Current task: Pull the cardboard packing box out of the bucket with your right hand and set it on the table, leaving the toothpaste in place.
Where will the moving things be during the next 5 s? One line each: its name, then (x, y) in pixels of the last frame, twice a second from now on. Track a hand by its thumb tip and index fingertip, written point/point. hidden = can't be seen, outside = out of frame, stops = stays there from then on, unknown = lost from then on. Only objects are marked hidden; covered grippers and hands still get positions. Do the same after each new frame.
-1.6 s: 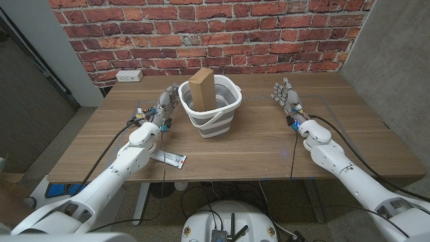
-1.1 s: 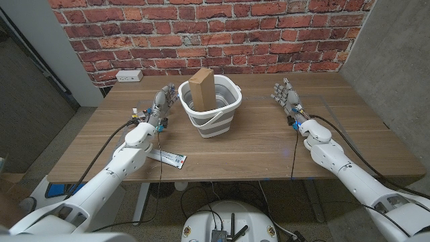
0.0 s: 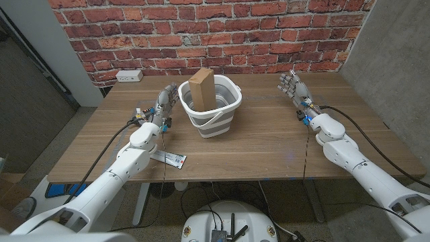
right robot hand: (291, 70)/(282, 75) (286, 67)/(278, 71) (280, 63)/(274, 66) (270, 60)/(267, 63) (262, 58)/(261, 58) (254, 61)/(252, 54) (247, 63)/(245, 51) (242, 70)/(237, 52) (237, 73)/(229, 52) (232, 75)/(219, 52) (227, 77)/(209, 54)

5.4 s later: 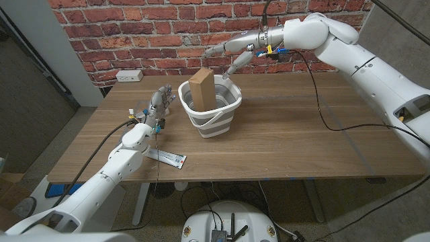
right robot hand: (224, 78)/(202, 56) (220, 79)/(196, 60) (218, 80)/(190, 65) (215, 81)/(187, 70) (213, 84)/(187, 74) (214, 85)/(189, 76) (215, 84)/(191, 77) (216, 84)/(193, 77) stops

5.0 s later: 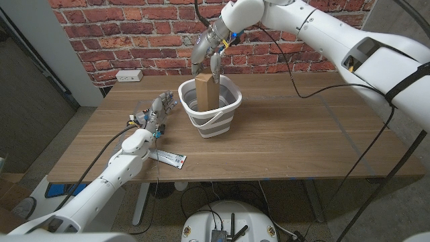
brown cardboard box: (208, 97) (208, 94) (208, 91) (207, 88) (207, 84) (209, 81) (212, 77) (216, 72) (220, 67) (220, 63) (222, 57)
right robot hand: (217, 82)/(196, 76) (216, 79)/(195, 71) (217, 76)/(197, 67) (218, 73)/(199, 62) (218, 68)/(202, 56) (222, 64)/(207, 50) (227, 61)/(214, 44) (233, 57)/(221, 39) (239, 54)/(228, 33) (242, 50)/(234, 28) (245, 47)/(242, 24)

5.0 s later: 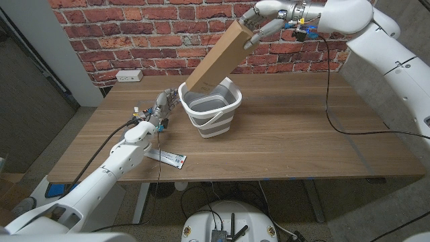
brown cardboard box: (222, 57) (225, 54) (228, 50) (233, 51) (238, 52) (243, 53) (247, 51) (254, 50) (264, 52) (273, 55) (277, 62)
right robot hand: (245, 47)/(242, 24) (250, 44)/(250, 23) (256, 42)/(258, 22) (262, 42)/(264, 25) (267, 44)/(270, 29) (272, 46)/(276, 33) (278, 45)/(283, 36) (285, 46)/(290, 39) (294, 47)/(300, 43) (301, 50)/(308, 47) (304, 57)/(310, 53)

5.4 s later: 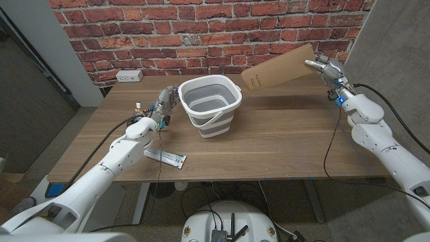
brown cardboard box: (279, 67) (280, 75) (279, 80) (277, 85) (276, 88) (275, 90) (273, 92) (271, 95) (268, 99) (267, 102) (265, 106)
right robot hand: (306, 62)/(312, 58) (304, 68)/(311, 64) (302, 72)/(308, 68) (298, 76)/(305, 72) (296, 80)/(302, 75) (295, 83)/(301, 77) (294, 87)/(300, 80) (292, 93)/(297, 84) (290, 100)/(294, 89) (289, 106)/(294, 94) (288, 112)/(294, 99)

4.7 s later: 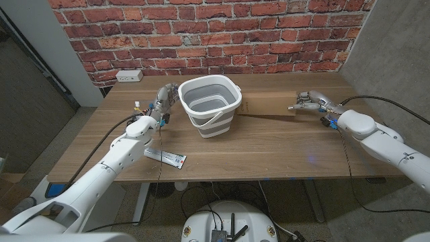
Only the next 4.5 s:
right robot hand: (288, 108)/(294, 96) (289, 114)/(294, 100) (288, 118)/(294, 103) (287, 118)/(292, 103) (287, 116)/(288, 101) (286, 115)/(285, 99) (287, 111)/(285, 95) (288, 105)/(287, 90) (290, 97)/(289, 84) (290, 88)/(291, 78)

